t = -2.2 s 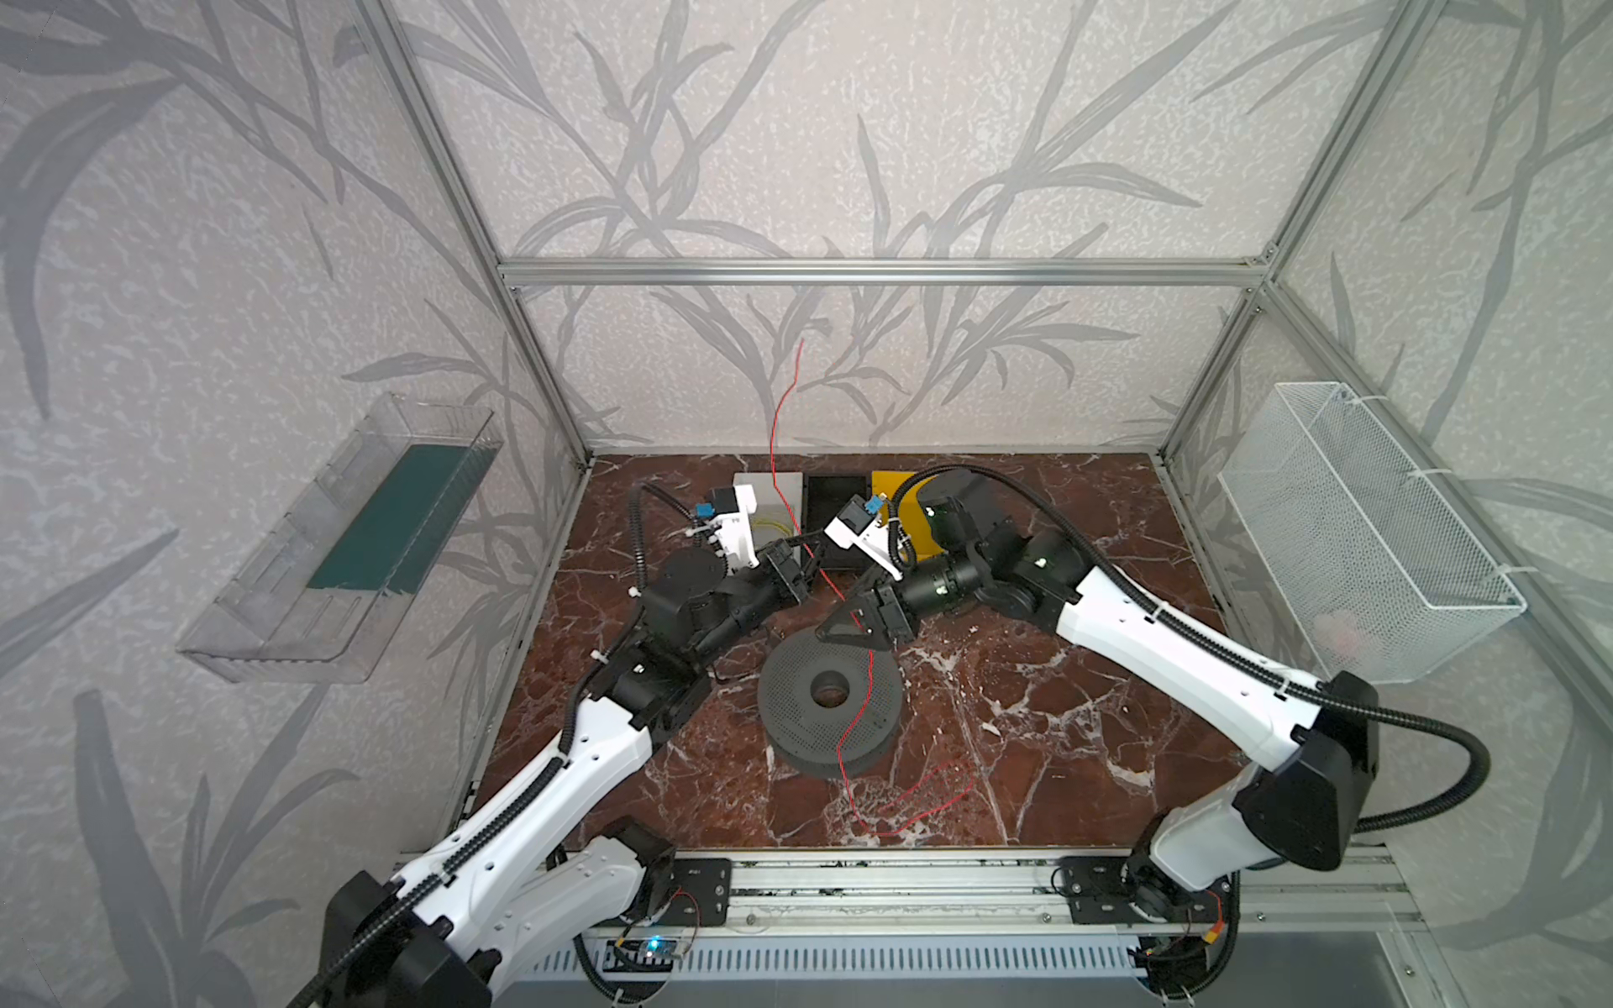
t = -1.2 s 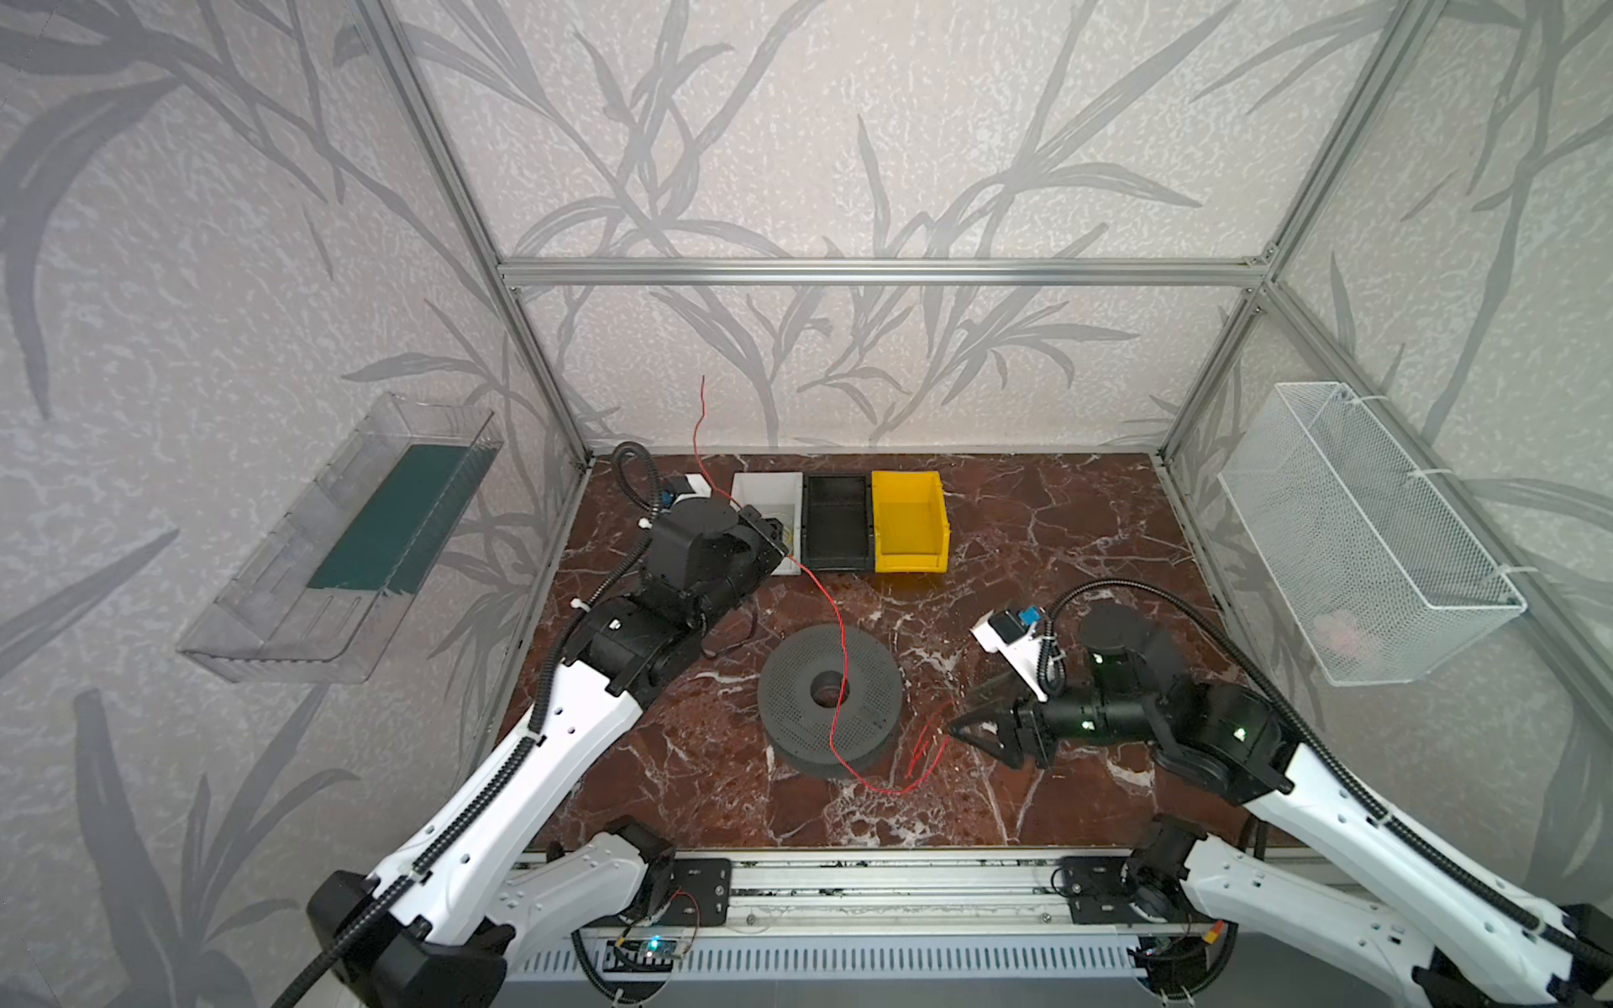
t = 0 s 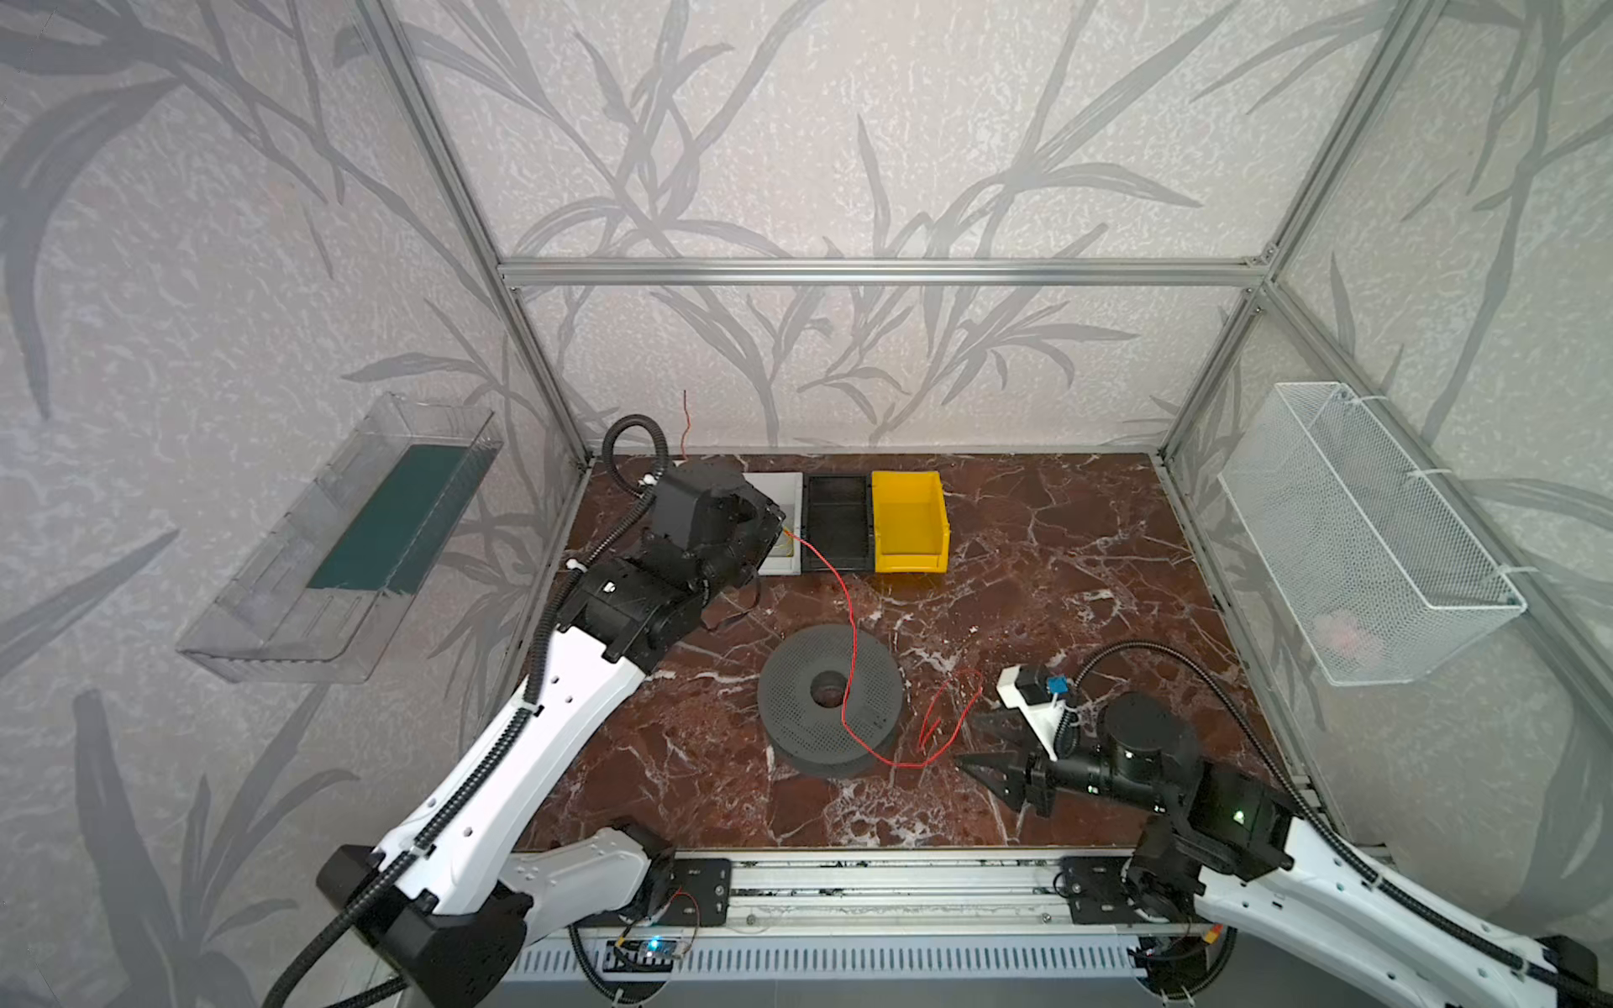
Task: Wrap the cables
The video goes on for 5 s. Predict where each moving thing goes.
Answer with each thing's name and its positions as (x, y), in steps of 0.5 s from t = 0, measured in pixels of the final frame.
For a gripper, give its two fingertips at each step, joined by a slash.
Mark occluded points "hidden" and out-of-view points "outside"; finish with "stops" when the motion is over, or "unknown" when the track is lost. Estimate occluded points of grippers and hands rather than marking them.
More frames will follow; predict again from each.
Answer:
red cable: (852, 640) (864, 636) (867, 630) (867, 630) (867, 628) (832, 602) (809, 635) (803, 635) (790, 621) (772, 622) (766, 621)
robot's left gripper: (775, 507)/(775, 507) (784, 502)/(785, 502) (784, 496)/(784, 496) (786, 497)/(786, 497) (787, 495)/(787, 495) (726, 453)/(726, 453) (635, 476)/(635, 476) (592, 526)/(592, 526) (576, 585)/(576, 585) (542, 599)/(542, 599) (542, 594)/(543, 594)
robot's right gripper: (955, 758)/(970, 722) (933, 744)/(950, 700) (931, 734)/(946, 695) (916, 733)/(930, 694) (915, 709)/(915, 708) (935, 747)/(935, 746) (1029, 710)/(1029, 710) (1112, 568)/(1112, 568) (1100, 484)/(1100, 484) (1101, 512)/(1101, 512) (1089, 546)/(1090, 547)

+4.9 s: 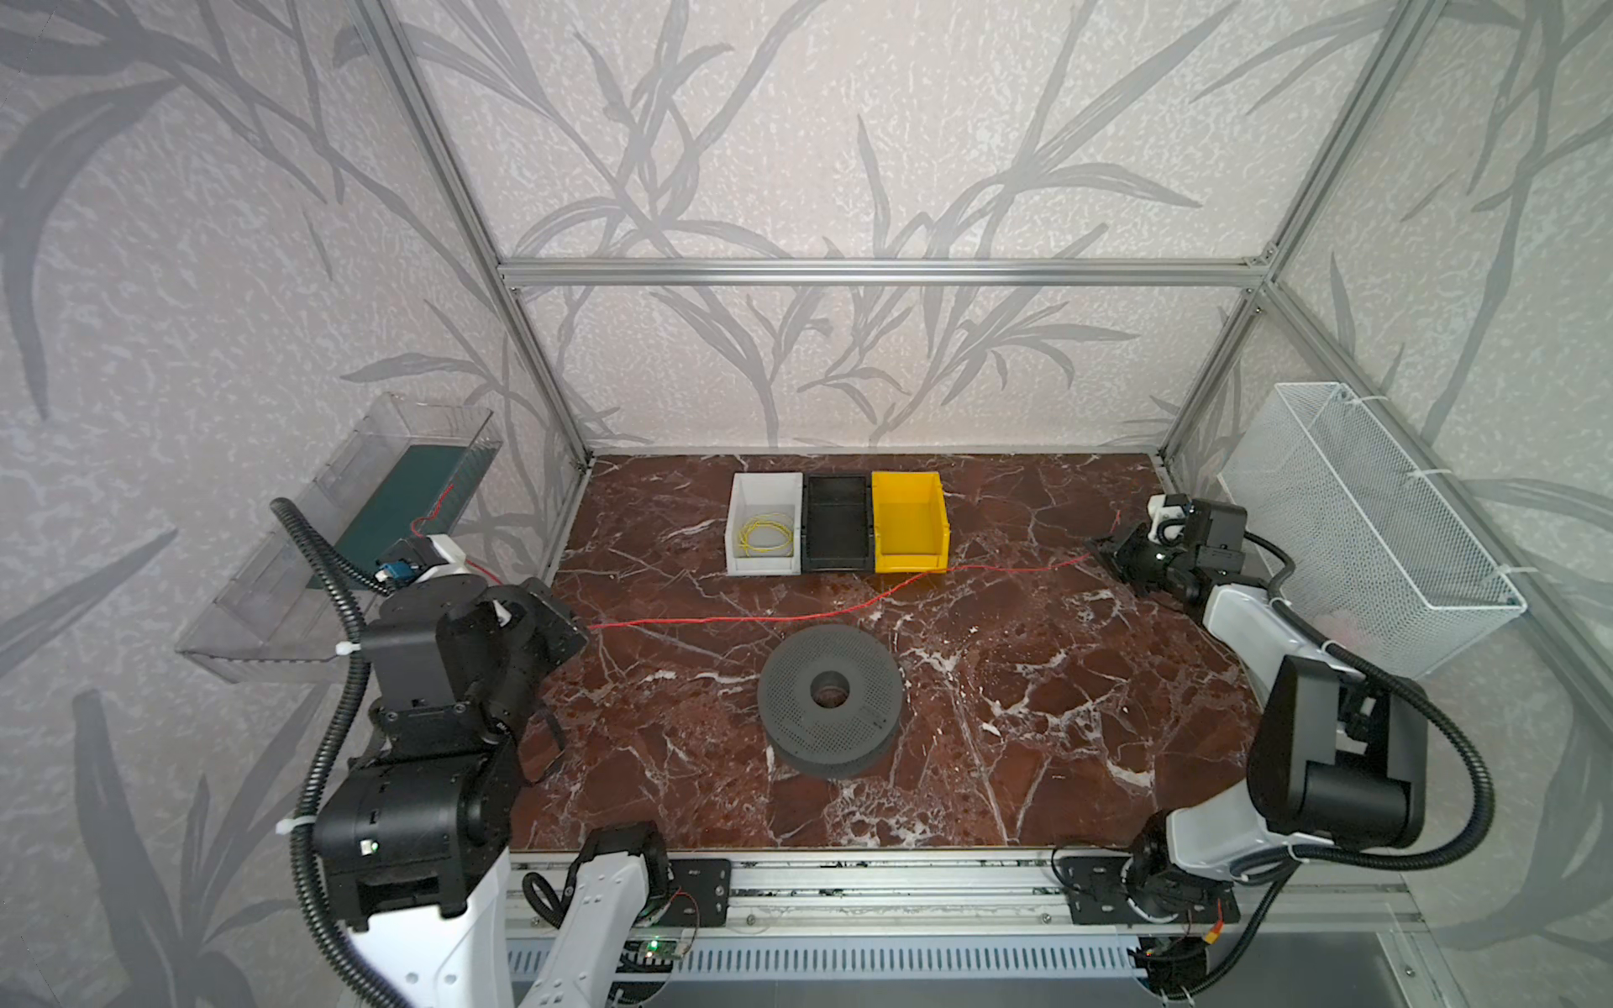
red cable: (766, 620) (766, 625) (786, 627) (844, 665) (886, 722) (885, 721) (875, 703) (871, 676) (868, 649) (891, 610) (932, 664)
robot's left gripper: (542, 593)/(542, 593) (555, 599)/(555, 599) (598, 581)/(598, 581) (649, 566)/(649, 566) (724, 562)/(724, 562) (741, 529)/(741, 529) (746, 503)/(746, 503) (740, 487)/(740, 487) (703, 475)/(704, 475) (716, 495)/(717, 495) (799, 562)/(799, 562)
robot's right gripper: (1089, 541)/(1090, 541) (1089, 572)/(1089, 572) (1084, 587)/(1084, 588) (1073, 550)/(1096, 571) (1022, 491)/(1052, 490) (876, 586)/(888, 561) (909, 720)/(915, 684) (923, 798)/(930, 754) (944, 734)/(945, 733) (926, 603)/(947, 562) (943, 672)/(977, 616)

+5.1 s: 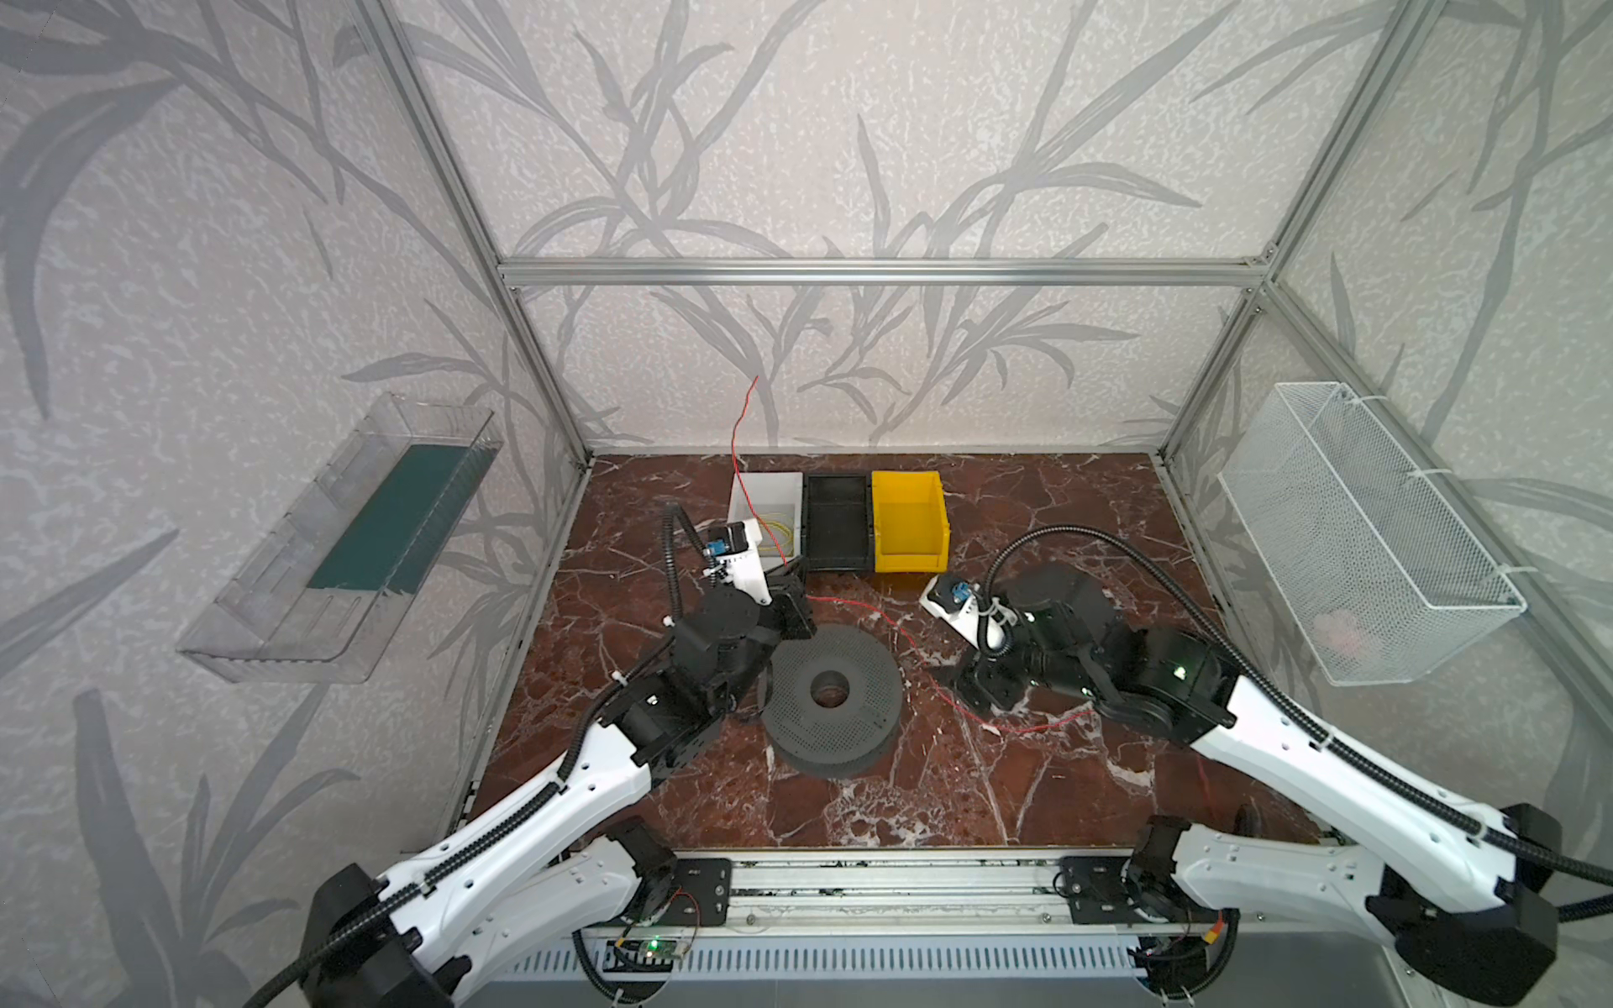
red cable: (938, 673) (950, 687) (948, 685) (950, 685) (951, 688) (956, 703) (970, 728) (978, 749) (991, 762) (991, 767) (992, 740)
robot's left gripper: (806, 561)/(806, 561) (841, 584)/(841, 584) (840, 587)/(841, 587) (857, 585)/(857, 585) (858, 585)/(858, 585) (831, 590)/(858, 588) (770, 569)/(806, 559) (777, 539)/(799, 524) (795, 502)/(808, 487) (806, 496)/(807, 496) (787, 493)/(787, 493)
robot's right gripper: (928, 666)/(961, 610) (837, 627)/(853, 582) (840, 630)/(850, 594) (846, 634)/(857, 592) (842, 622)/(843, 618) (848, 622)/(848, 621) (861, 637)/(861, 637) (866, 671)/(866, 671) (875, 712)/(875, 712) (878, 724)/(878, 724) (891, 743)/(896, 698)

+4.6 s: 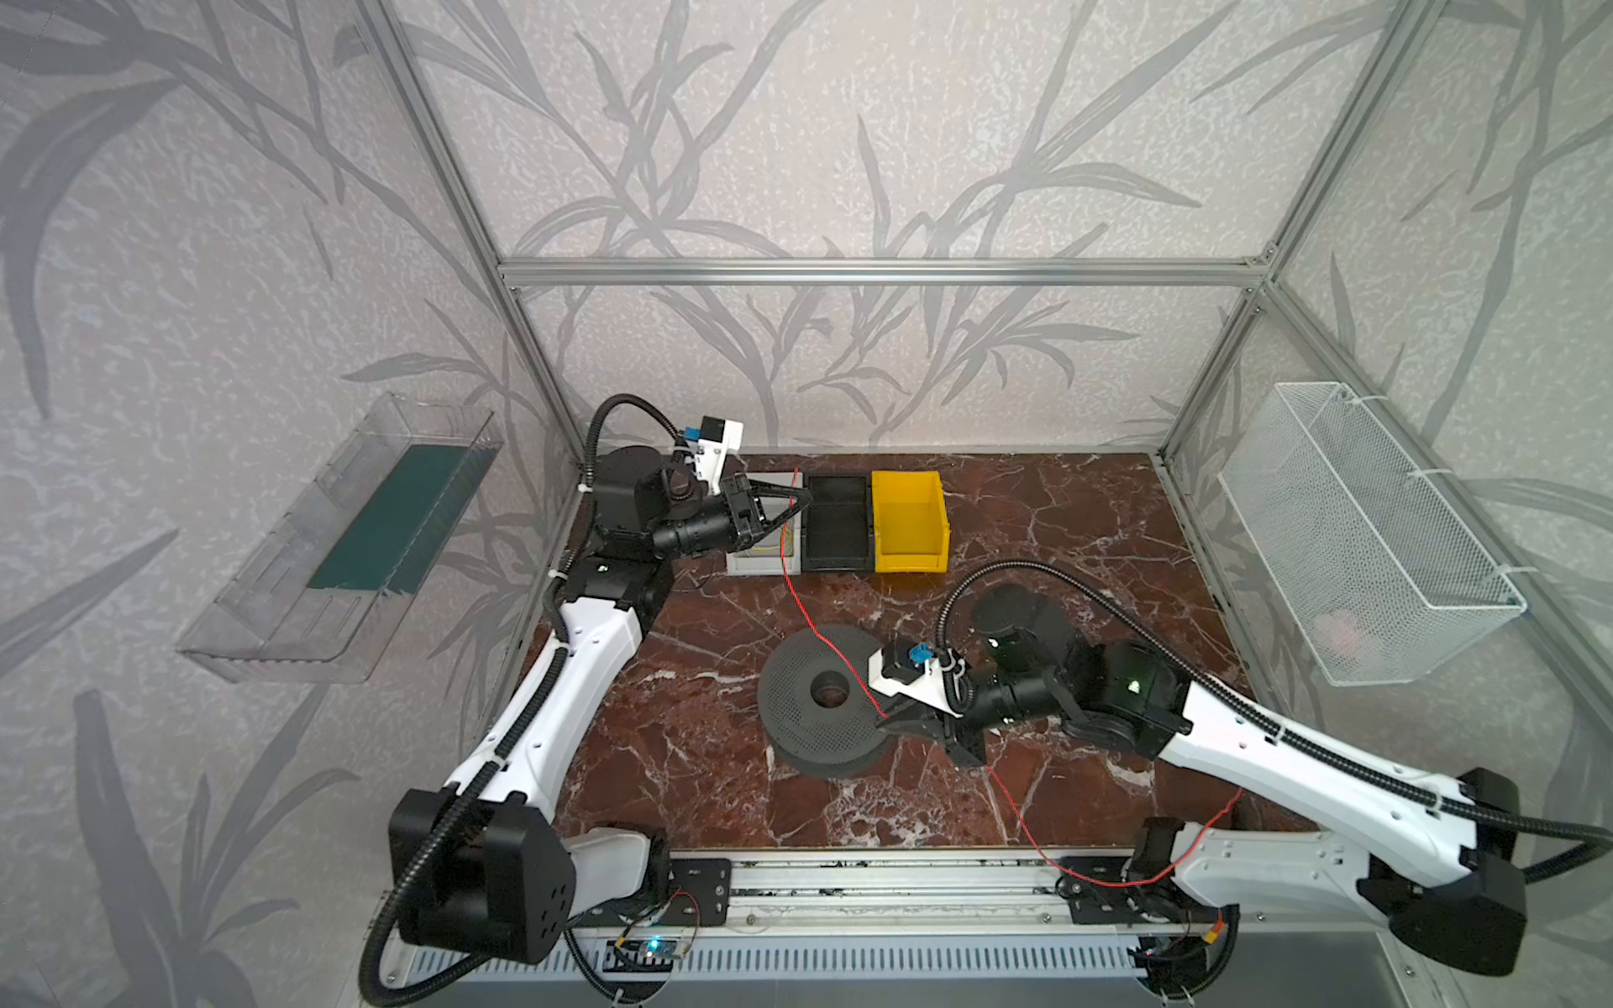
red cable: (991, 769) (993, 733) (960, 726) (963, 732) (970, 724) (995, 710) (1030, 710) (1033, 713) (1037, 713) (1069, 732) (1099, 751)
grey spool: (829, 698) (829, 698) (829, 698) (829, 698) (829, 698) (829, 698) (829, 698) (830, 697) (836, 686) (813, 672) (790, 661)
robot's left gripper: (806, 497)/(806, 496) (770, 496)/(770, 496) (733, 572)/(733, 572) (725, 596)/(725, 596) (728, 598)/(728, 598) (721, 602)/(753, 589) (709, 654)/(740, 630) (758, 705)/(779, 683) (816, 664)/(817, 663) (777, 607)/(778, 607) (806, 624)/(807, 623)
robot's right gripper: (879, 726)/(879, 726) (894, 744)/(903, 686) (781, 629)/(803, 573) (723, 686)/(742, 643) (741, 689)/(743, 685) (780, 688)/(780, 687) (840, 699)/(840, 699) (838, 703)/(838, 703) (836, 701)/(836, 700) (864, 712)/(864, 712) (889, 730)/(889, 730)

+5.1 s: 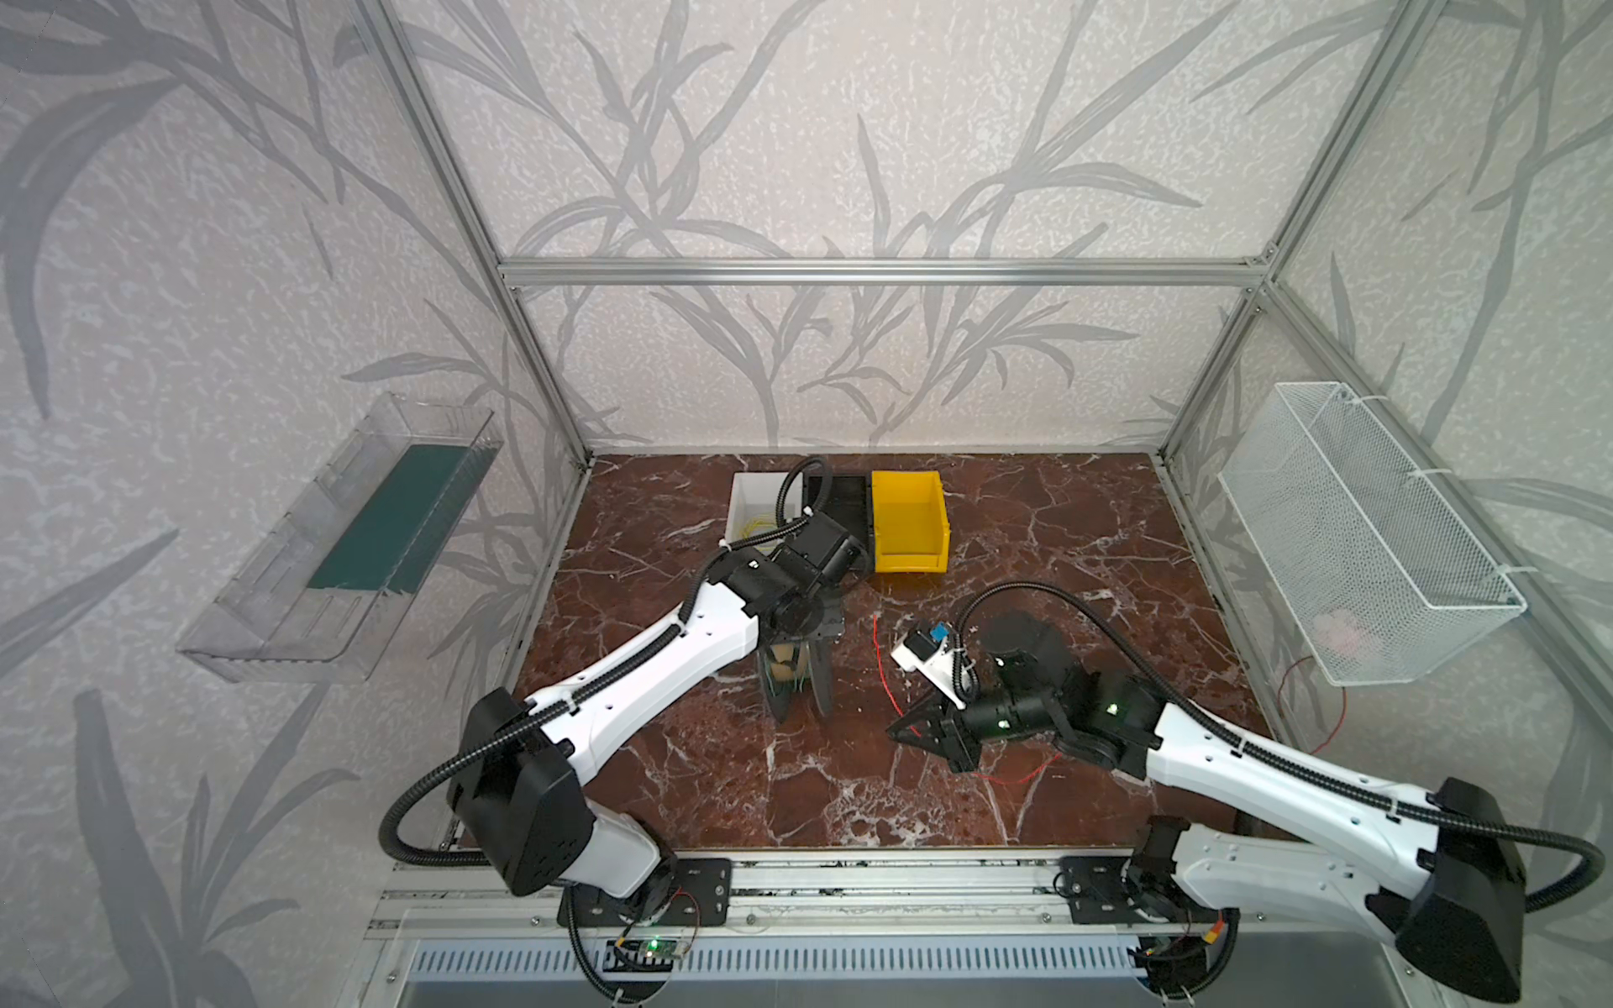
red cable: (1099, 751) (1079, 751) (1026, 770) (987, 784) (982, 784) (979, 786) (974, 786) (973, 786) (972, 783) (968, 777) (969, 756)
robot's left gripper: (814, 618)/(815, 618) (784, 603)/(827, 595) (715, 594)/(763, 581) (743, 629)/(788, 623) (754, 644)/(796, 638) (758, 653)/(793, 649) (760, 647)/(790, 644) (749, 644)/(794, 638) (757, 643)/(796, 637) (769, 639)/(778, 637) (763, 636)/(765, 636)
robot's right gripper: (889, 732)/(890, 732) (873, 729)/(873, 728) (815, 729)/(815, 729) (794, 745)/(795, 745) (788, 737)/(788, 737) (790, 742)/(790, 742) (783, 739)/(784, 739) (782, 730)/(782, 730) (793, 728)/(793, 728) (781, 731)/(782, 731) (760, 740)/(783, 729)

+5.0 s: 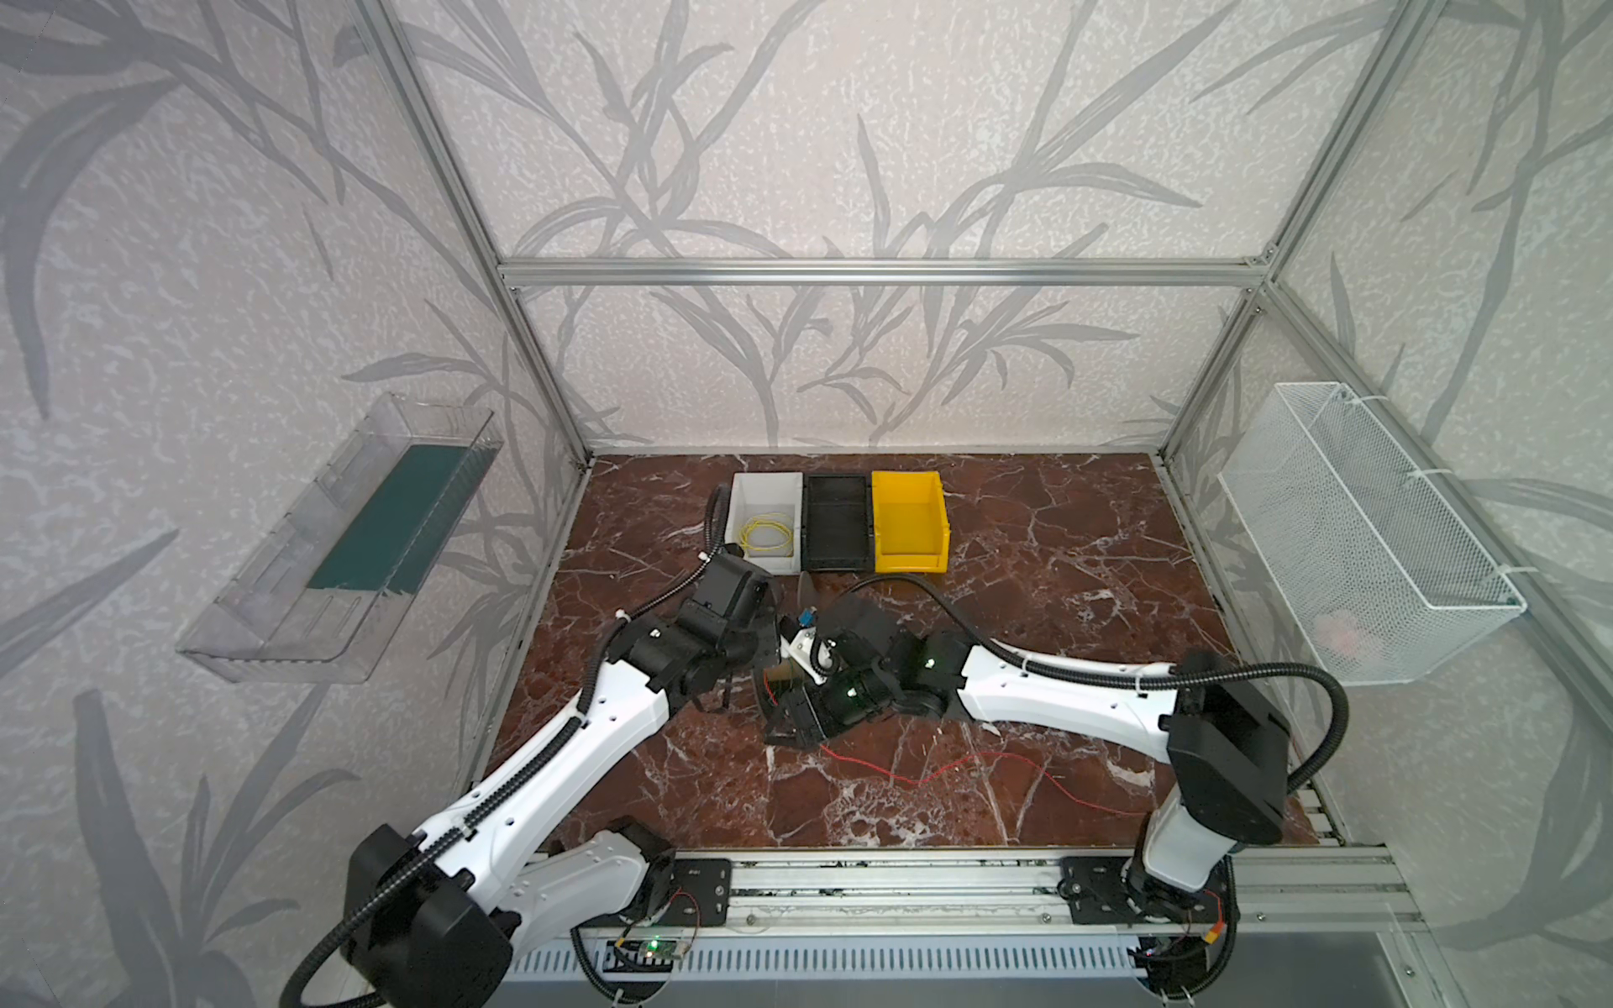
red cable: (968, 756) (988, 760) (980, 779) (970, 784) (999, 729) (1044, 656) (1073, 620) (1099, 678) (1089, 748) (1045, 808) (1009, 822)
grey spool: (784, 675) (796, 652) (791, 611) (770, 569) (763, 573) (777, 606) (831, 651) (852, 614) (846, 575) (817, 562) (788, 549)
robot's left gripper: (764, 636)/(765, 636) (766, 638)/(768, 638) (756, 608)/(757, 607) (719, 564)/(720, 563) (699, 570)/(699, 569) (726, 615)/(727, 615) (790, 654)/(791, 655) (813, 628)/(814, 628) (820, 594)/(822, 594) (782, 570)/(783, 570) (759, 573)/(760, 572)
robot's right gripper: (762, 738)/(782, 729) (836, 723)/(853, 697) (846, 801)/(848, 774) (879, 808)/(879, 808) (901, 716)/(901, 716) (934, 605)/(934, 605) (888, 555)/(888, 555) (853, 587)/(853, 587) (865, 699)/(868, 699) (900, 817)/(900, 817) (898, 817)/(899, 816)

